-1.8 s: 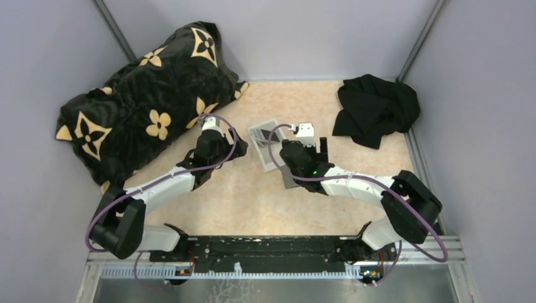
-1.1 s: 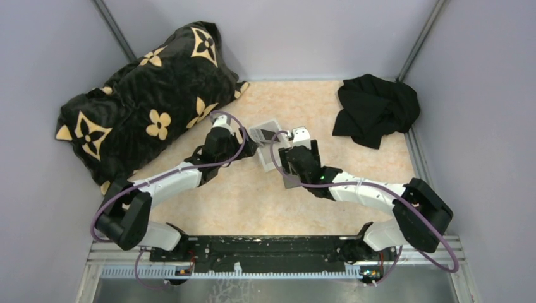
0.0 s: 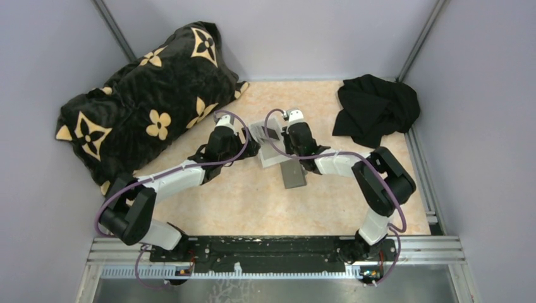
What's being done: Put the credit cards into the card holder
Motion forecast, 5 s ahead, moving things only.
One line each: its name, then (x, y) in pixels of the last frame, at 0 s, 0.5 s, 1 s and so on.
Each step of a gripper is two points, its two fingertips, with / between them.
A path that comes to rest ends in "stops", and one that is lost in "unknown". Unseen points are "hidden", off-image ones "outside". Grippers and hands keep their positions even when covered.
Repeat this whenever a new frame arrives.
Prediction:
black credit card: (271, 133) (267, 125) stops
robot's left gripper: (242, 148)/(259, 145) (240, 145)/(258, 141) (241, 146)/(258, 143) (236, 164)/(252, 160) stops
robot's right gripper: (286, 140)/(288, 140) (280, 131)/(284, 130) (283, 126)/(294, 123) (262, 117)/(273, 113) (255, 123)/(265, 119) (254, 125)/(262, 122) stops

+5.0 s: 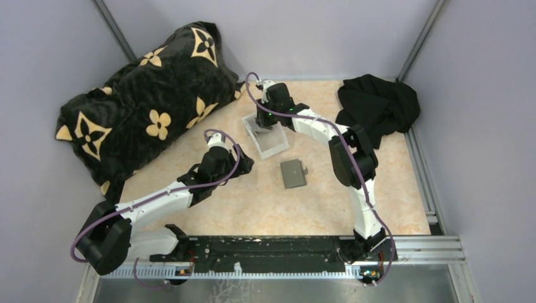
black credit card: (265, 123) (269, 123) (271, 122) (271, 123) (271, 123) (272, 127) (273, 143) (274, 160) (273, 160) (269, 164) (269, 162)
robot's left gripper: (237, 164)/(252, 160) (238, 165)/(253, 161) (238, 165)/(253, 161) (238, 164)/(253, 160) (237, 164)/(253, 160) (234, 157)/(251, 154) (237, 140)/(254, 141) (256, 150)/(266, 157) (262, 155)/(269, 162) (267, 156)/(270, 161) (270, 159)/(270, 159)
robot's right gripper: (256, 122)/(258, 122) (263, 123)/(264, 122) (270, 117)/(270, 117) (270, 117)/(270, 117) (270, 121)/(270, 121) (273, 123)/(273, 122) (280, 132)/(280, 132) (277, 156)/(277, 156) stops

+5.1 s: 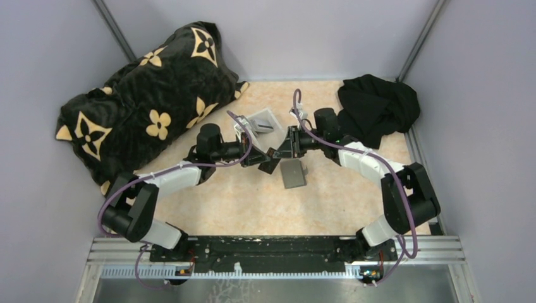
black credit card: (270, 162) (273, 154) (275, 151) (288, 150) (299, 155) (307, 163) (304, 165) (302, 168) (302, 171) stops
robot's left gripper: (270, 158)/(270, 158) (272, 152)/(272, 152) (272, 149)/(272, 149) (267, 157)/(272, 155) (276, 169)/(280, 169) (277, 172)/(282, 173) (277, 174)/(280, 174) (276, 175)/(280, 176) stops
robot's right gripper: (273, 155)/(275, 155) (276, 155)/(278, 154) (276, 151)/(276, 151) (287, 151)/(287, 151) (306, 159)/(306, 159) (309, 163)/(309, 163) (305, 165)/(305, 165) (304, 167)/(304, 167) (303, 169)/(304, 169) stops

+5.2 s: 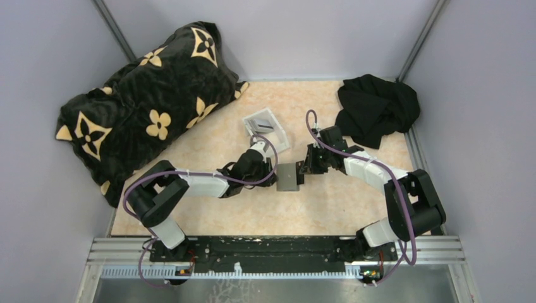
black credit card: (300, 172) (298, 172) (298, 174) (298, 173) (298, 173) (297, 174) (296, 175) (295, 176) (292, 177) (288, 177) (276, 178)
robot's right gripper: (301, 172)/(301, 172) (299, 172)/(299, 172) (299, 172)/(299, 172) (300, 172)/(300, 172) (300, 172)/(301, 172) (298, 174)/(298, 174) (299, 176)/(299, 176) (295, 177)/(295, 177) (294, 175)/(294, 175) (288, 177)/(288, 177) (275, 177)/(275, 177)

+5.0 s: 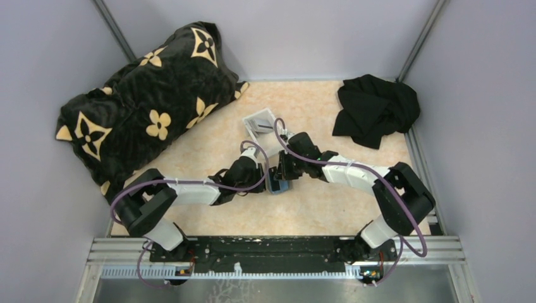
grey card holder with blue lining: (277, 179) (274, 181) (271, 182) (268, 183) (265, 183) (265, 185) (266, 187) (268, 187) (268, 189) stops
robot's left gripper: (268, 184)/(270, 184) (262, 189)/(265, 189) (252, 185)/(256, 184) (248, 184)/(253, 183) (245, 181)/(250, 180) (244, 181)/(250, 179) (247, 178)/(254, 176) (253, 177)/(260, 175) (256, 178)/(263, 175) (254, 184)/(260, 183) (251, 195)/(256, 193)
robot's right gripper: (275, 178)/(275, 178) (269, 180)/(269, 180) (268, 180)/(268, 180) (264, 179)/(264, 179) (264, 180)/(264, 180) (265, 183)/(265, 183) stops

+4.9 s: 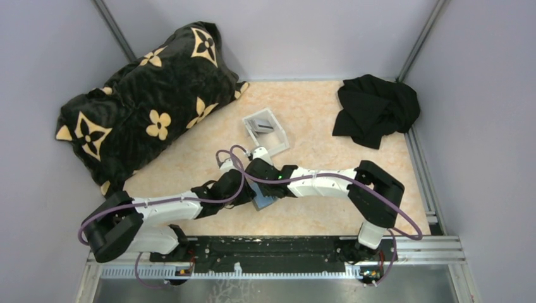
grey card holder with blue lining: (267, 193) (271, 192) (274, 190) (274, 190) (276, 190) (276, 190) (276, 189) (276, 189) (278, 191) (280, 192) (282, 193)
robot's right gripper: (267, 186)/(267, 186) (272, 184)/(272, 184) (276, 182)/(276, 182) (273, 184)/(273, 184) (278, 185)/(278, 185) (278, 185)/(278, 185) (276, 184)/(276, 184) (276, 186)/(276, 186) (275, 188)/(275, 188) (270, 190)/(275, 190) (275, 191)/(280, 190)

